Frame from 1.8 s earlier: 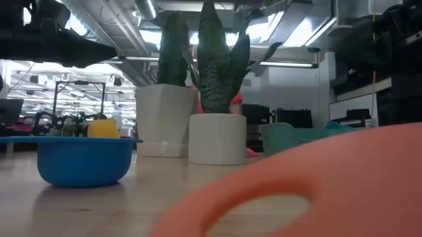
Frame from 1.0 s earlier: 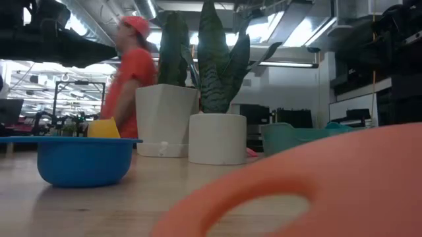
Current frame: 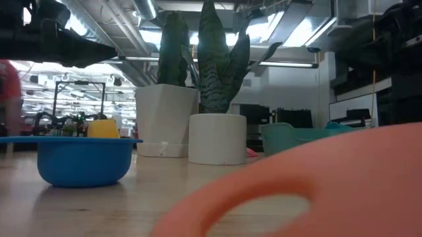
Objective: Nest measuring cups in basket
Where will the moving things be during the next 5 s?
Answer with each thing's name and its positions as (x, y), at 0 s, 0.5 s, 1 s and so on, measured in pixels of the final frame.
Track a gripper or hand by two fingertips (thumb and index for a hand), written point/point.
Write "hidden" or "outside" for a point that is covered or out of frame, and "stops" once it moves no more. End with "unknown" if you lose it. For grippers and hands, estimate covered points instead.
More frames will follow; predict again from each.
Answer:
teal measuring cup: (342, 136) (342, 136) (342, 136) (342, 136) (342, 136) (342, 136) (342, 136) (342, 136) (342, 136) (340, 132) (326, 97)
hand on the left: outside outside outside outside (44, 70)/(49, 64) outside outside (130, 71)/(133, 66) (130, 64)/(135, 60) (130, 58)/(135, 54) (127, 62)/(132, 59)
robot's right gripper: (338, 55)/(338, 56) (338, 55)/(338, 55) (342, 47)/(335, 54) (336, 28)/(330, 40) (344, 76)/(348, 85) (343, 113)/(350, 117) (352, 134)/(361, 136) (352, 145)/(361, 146) (356, 154)/(361, 154) (358, 154)/(359, 154) (337, 107)/(337, 107)

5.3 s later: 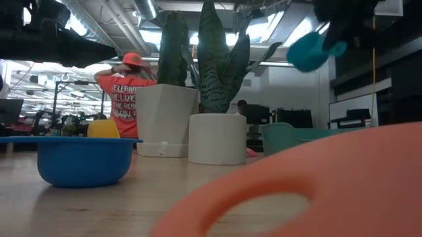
teal measuring cup: (313, 51) (340, 19) (366, 28) (381, 69) (384, 100) (389, 123) (391, 131) (392, 139) (395, 145) (404, 148) (404, 148)
robot's right gripper: (328, 48)/(328, 48) outside outside outside outside outside outside outside outside outside outside

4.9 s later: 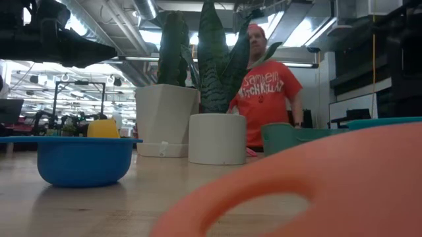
yellow measuring cup: (104, 135) (104, 135) (104, 135) (104, 135) (104, 135) (104, 135) (104, 135) (104, 135) (102, 135) (104, 135) (89, 137)
robot's left gripper: (117, 53)/(116, 51) (117, 52)/(116, 50) (117, 32)/(115, 24) (124, 27)/(126, 18) (97, 72)/(105, 63) (87, 99)/(99, 93) (100, 122)/(112, 118) (108, 136)/(120, 132) (109, 145)/(122, 142) (112, 142)/(124, 139) (106, 142)/(118, 140)

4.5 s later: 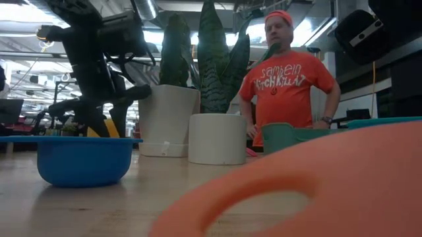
yellow measuring cup: (104, 135) (89, 137) (74, 139) (71, 141) (71, 141) (70, 141) (66, 141) (59, 140) (68, 125) (87, 81) (102, 34)
hand on the right: (315, 123)/(307, 128) (315, 123)/(307, 128) (315, 123)/(307, 128) (315, 123)/(307, 128) (313, 126)/(305, 130) (329, 125)/(320, 130) (340, 123)/(329, 129) (334, 119)/(321, 124) (330, 118)/(317, 123) (328, 118)/(314, 122) (327, 119)/(313, 123)
robot's left gripper: (112, 142)/(124, 139) (106, 142)/(118, 140) (101, 142)/(113, 141) (116, 126)/(125, 125) (84, 113)/(90, 116) (71, 131)/(77, 134) (65, 141)/(69, 144) (66, 142)/(67, 143) (77, 129)/(77, 130) (86, 81)/(86, 80) outside

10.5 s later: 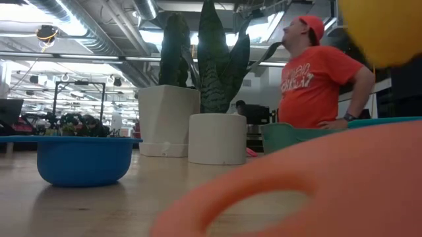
teal measuring cup: (404, 148) (404, 148) (403, 148) (403, 145) (402, 143) (413, 135) (416, 131) (418, 136) (420, 144) stops
yellow measuring cup: (388, 16) (384, 61) (378, 70) (373, 76) (369, 82) (386, 82) (393, 82) (390, 73) (357, 51) (295, 29) (252, 11)
orange plastic basket: (330, 190) (330, 190) (330, 190) (330, 190) (330, 190) (330, 190) (330, 190) (325, 189) (318, 188) stops
hand on the right: (330, 121)/(317, 125) (337, 122)/(326, 126) (344, 125)/(333, 129) outside outside (302, 126)/(292, 129) (278, 130)/(272, 135) (251, 132)/(247, 139) outside outside outside
robot's right gripper: outside (388, 1)/(386, 2) (379, 5)/(377, 5) (379, 4)/(377, 5) (375, 19)/(374, 19) (396, 20)/(392, 21) (397, 20)/(393, 21) (390, 1)/(387, 2) outside outside outside

